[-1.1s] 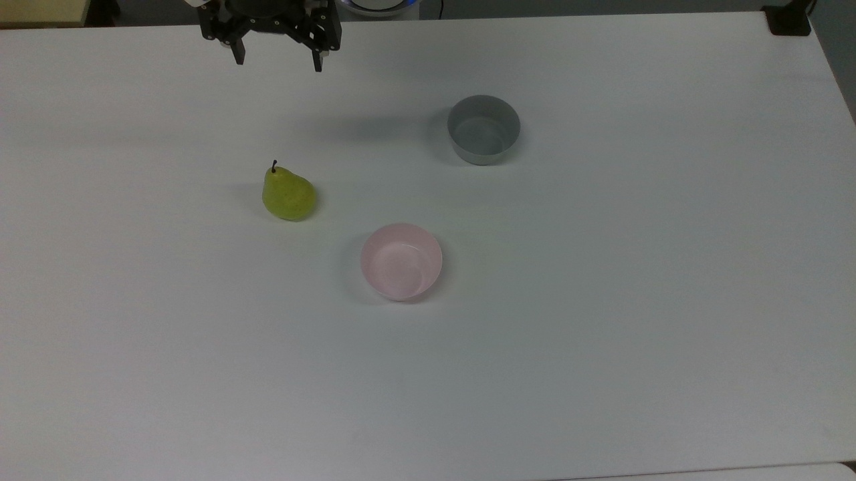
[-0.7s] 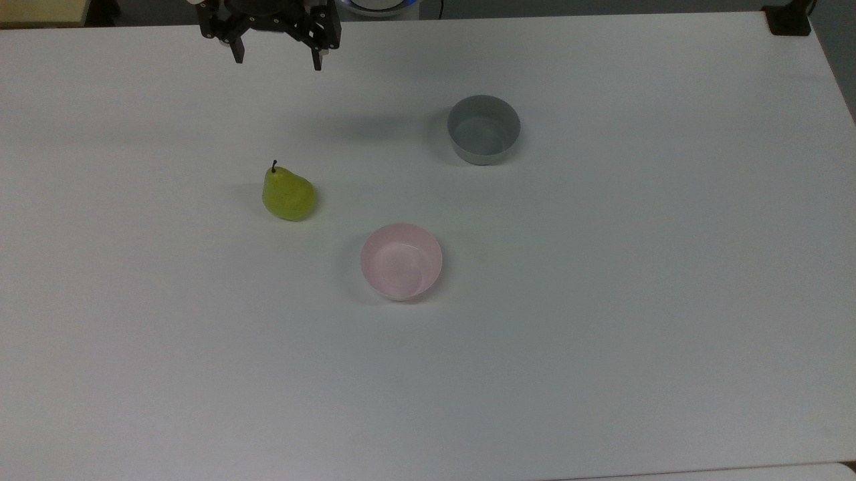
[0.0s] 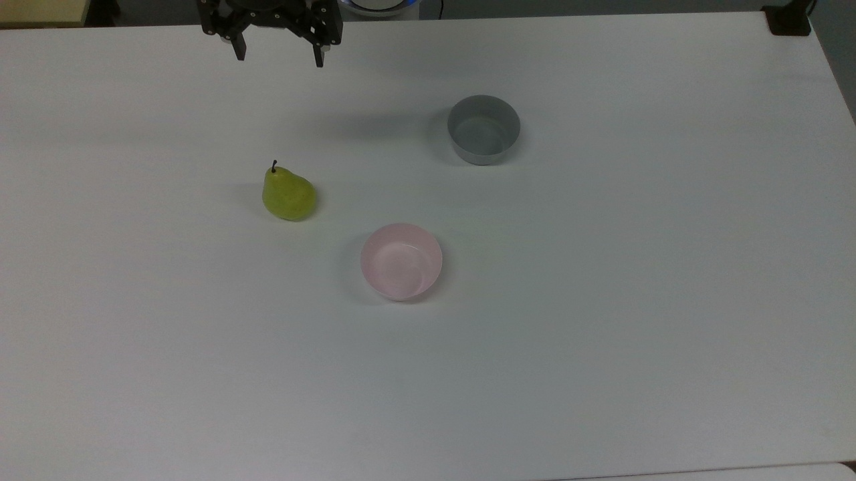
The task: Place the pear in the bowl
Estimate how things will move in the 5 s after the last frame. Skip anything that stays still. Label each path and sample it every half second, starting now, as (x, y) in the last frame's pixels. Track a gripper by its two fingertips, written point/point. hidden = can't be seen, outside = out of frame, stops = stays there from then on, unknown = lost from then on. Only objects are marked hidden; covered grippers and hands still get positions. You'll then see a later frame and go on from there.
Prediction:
green pear: (289, 194) (289, 194) (289, 194) (283, 195) (281, 195) (282, 173) (349, 188) (385, 237) (397, 261) stops
black robot gripper: (241, 60)/(320, 67) (239, 111)/(314, 119) (244, 166)/(313, 169) (252, 187)/(311, 187) (253, 191)/(309, 191) (252, 170)/(313, 172) (320, 184)/(379, 185) (357, 233)/(414, 235) (366, 253)/(427, 254) (345, 222)/(415, 226) (294, 150)/(369, 159)

